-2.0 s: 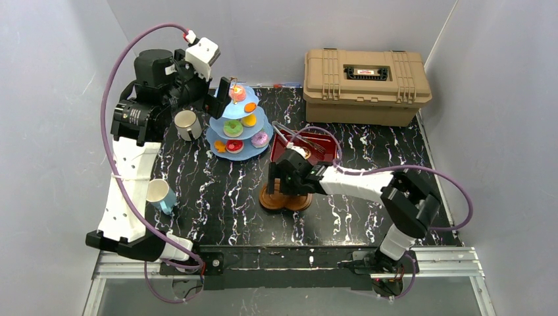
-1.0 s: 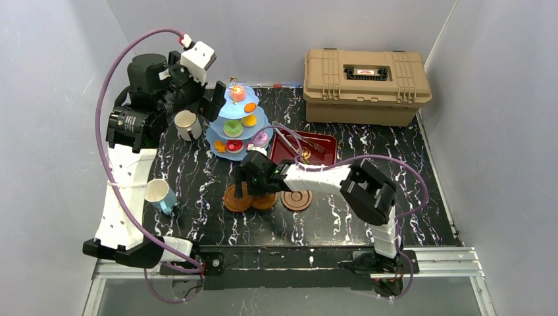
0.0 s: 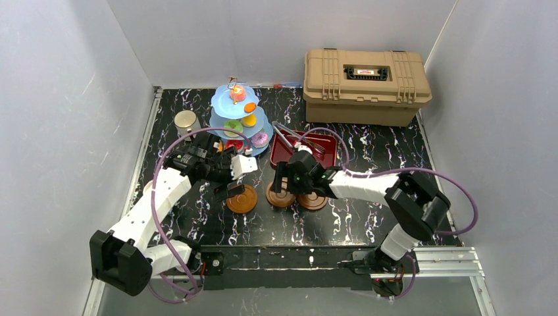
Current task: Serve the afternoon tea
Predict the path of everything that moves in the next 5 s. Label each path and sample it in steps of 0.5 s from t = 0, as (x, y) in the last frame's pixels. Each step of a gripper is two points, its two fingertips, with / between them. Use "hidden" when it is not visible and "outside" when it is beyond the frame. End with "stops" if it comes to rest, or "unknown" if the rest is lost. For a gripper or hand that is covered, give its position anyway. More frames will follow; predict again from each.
brown wooden coaster: (281, 194) (289, 193) (292, 193) hidden hidden hidden hidden (292, 193) stops
light brown wooden coaster: (312, 196) (321, 196) (323, 196) (323, 196) (323, 196) (323, 196) (323, 196) (323, 196) (323, 196) hidden hidden
grey-beige mug: (187, 125) hidden (187, 125) (187, 125) (188, 130) (190, 139) (192, 148) (191, 165) (191, 170) stops
robot's left gripper: (229, 172)/(234, 196) (215, 140)/(230, 158) (170, 120)/(187, 124) (165, 108)/(175, 108) (175, 119)/(183, 119) (177, 128)/(180, 128) (181, 143)/(181, 143) (184, 157)/(185, 157) (183, 158)/(186, 156) (153, 146)/(162, 145) (161, 168)/(170, 169)
robot's right gripper: (272, 188)/(293, 189) (282, 191)/(305, 189) (270, 177)/(291, 173) (262, 191)/(285, 181) (266, 192)/(289, 182) (266, 190)/(290, 180) (266, 189)/(290, 179) (254, 196)/(277, 184) (229, 196)/(250, 181) (200, 196)/(220, 181) (202, 179)/(222, 168)

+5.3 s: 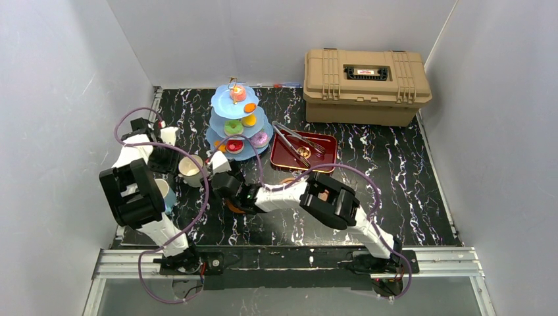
grey-beige mug: (193, 170) (197, 171) (201, 172) (201, 173) (200, 173) (199, 172) (199, 170) (214, 166) (244, 165) (267, 169) (280, 175)
robot's left gripper: (169, 175)/(178, 175) (178, 177)/(187, 179) (183, 183)/(191, 186) (183, 178)/(194, 182) (152, 162)/(170, 163) (140, 167)/(158, 166) (134, 181)/(152, 182) (138, 206)/(153, 210) (139, 196)/(154, 200) (135, 195)/(151, 201) (132, 216)/(148, 228)
robot's right gripper: (209, 184)/(229, 173) (215, 180)/(235, 169) (211, 169)/(233, 159) (224, 174)/(246, 163) (192, 194)/(212, 178) (192, 193)/(208, 180) (201, 183)/(204, 181) (223, 173)/(225, 171) (252, 175)/(255, 173) (286, 186)/(289, 184) (296, 193)/(299, 192)

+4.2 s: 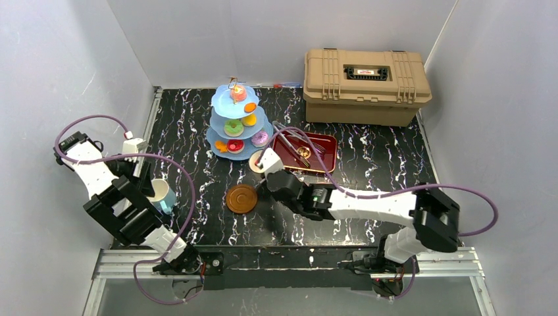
grey-beige mug: (261, 165) (273, 172) (285, 178) (292, 182) stops
light blue mug: (161, 196) (162, 195) (163, 194) (167, 193) (173, 191) (180, 188) (188, 185) (197, 182) (205, 179) stops
robot's left gripper: (139, 191)/(155, 196) (129, 201)/(145, 210) (134, 218)/(150, 230) (142, 205)/(157, 218) (152, 195)/(165, 210) (165, 192)/(177, 208) (158, 190)/(172, 205) (157, 188)/(171, 202) (174, 175)/(185, 189) (186, 181)/(193, 192) (190, 182)/(195, 190)
robot's right gripper: (270, 179)/(273, 177) (291, 190)/(294, 188) (295, 195)/(298, 193) (294, 197)/(299, 195) (291, 203)/(309, 194) (279, 200)/(299, 188) (242, 209)/(261, 191) (220, 204)/(236, 190) (209, 202)/(223, 190) (214, 194)/(226, 187) (211, 194)/(223, 189)

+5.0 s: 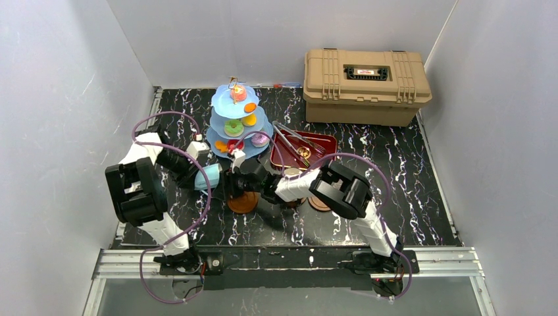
light blue mug: (208, 177) (212, 175) (211, 175) (210, 175) (206, 174) (205, 176) (219, 176) (232, 176) (238, 176) stops
robot's left gripper: (190, 183)/(194, 190) (193, 194)/(195, 197) (191, 187)/(193, 192) (191, 183)/(195, 189) (181, 169)/(186, 175) (165, 167)/(171, 170) (168, 167)/(175, 169) (170, 168)/(177, 170) stops
robot's right gripper: (212, 193)/(223, 188) (220, 186)/(232, 182) (223, 179)/(234, 174) (214, 172)/(221, 169) (206, 172)/(206, 171) (201, 177)/(201, 177) (213, 176)/(213, 176) (229, 180)/(229, 180) (234, 186)/(236, 182) (224, 186)/(234, 167) (252, 168)/(263, 151)

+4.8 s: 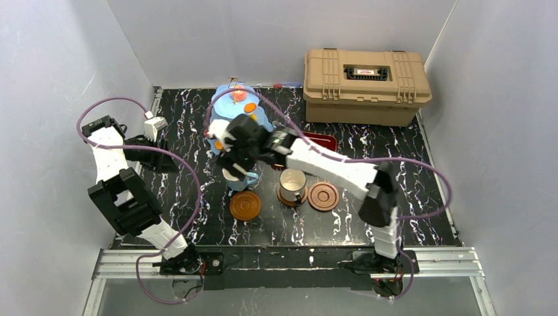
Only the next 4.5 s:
light blue mug: (238, 176) (237, 176) (237, 175) (237, 186) (237, 198) (238, 203) (240, 201) stops
robot's left gripper: (172, 169)/(179, 171) (172, 168)/(179, 171) (171, 169)/(178, 172) (171, 170)/(178, 172) (168, 169)/(184, 173) (170, 168)/(187, 172) (175, 169)/(193, 173) (183, 166)/(201, 169) (195, 173)/(214, 172) (197, 160)/(216, 160)
robot's right gripper: (232, 173)/(243, 154) (255, 181)/(263, 165) (251, 184)/(256, 173) (247, 183)/(248, 179) (247, 198)/(249, 194) (254, 207)/(255, 203) (254, 210)/(259, 201) (249, 203)/(264, 181) (357, 151)/(383, 158) (386, 159)/(409, 170)

